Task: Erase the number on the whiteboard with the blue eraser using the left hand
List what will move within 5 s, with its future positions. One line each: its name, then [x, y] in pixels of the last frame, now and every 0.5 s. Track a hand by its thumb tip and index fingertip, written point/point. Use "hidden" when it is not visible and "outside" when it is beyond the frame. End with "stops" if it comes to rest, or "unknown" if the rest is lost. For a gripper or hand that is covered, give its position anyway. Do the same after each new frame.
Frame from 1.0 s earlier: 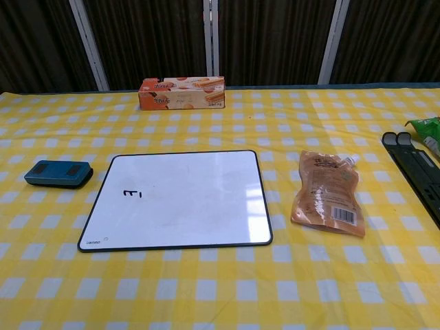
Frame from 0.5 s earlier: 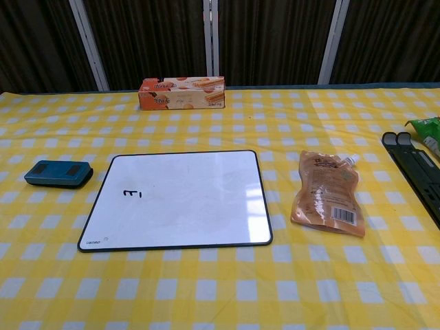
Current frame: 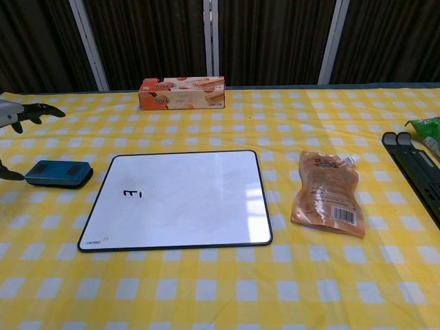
blue whiteboard eraser: [59, 174] [59, 174] [60, 174] [63, 171] [139, 173] [155, 185] [152, 185] [157, 199] [156, 203] [138, 191] [142, 205]
left five-fingered robot hand: [23, 178]/[65, 115] [46, 183]/[81, 137] [53, 187]/[81, 155] [60, 181]/[80, 156] [133, 185]/[154, 157] [151, 196]/[170, 169] [151, 196]/[168, 170] [156, 210]/[174, 183] [154, 214]/[173, 188] [136, 201]/[153, 176] [139, 215]/[159, 189]

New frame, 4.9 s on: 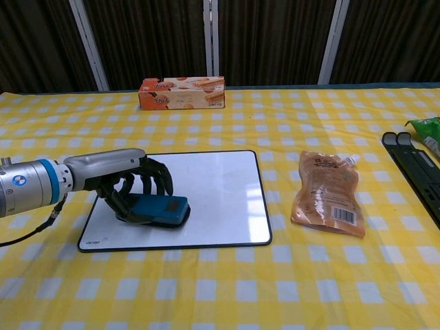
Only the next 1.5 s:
blue whiteboard eraser: [153, 210] [94, 182] [56, 173] [51, 185]
left five-fingered robot hand: [151, 221]/[170, 195] [93, 192]/[112, 167] [48, 174]/[72, 133] [32, 173]/[66, 107]

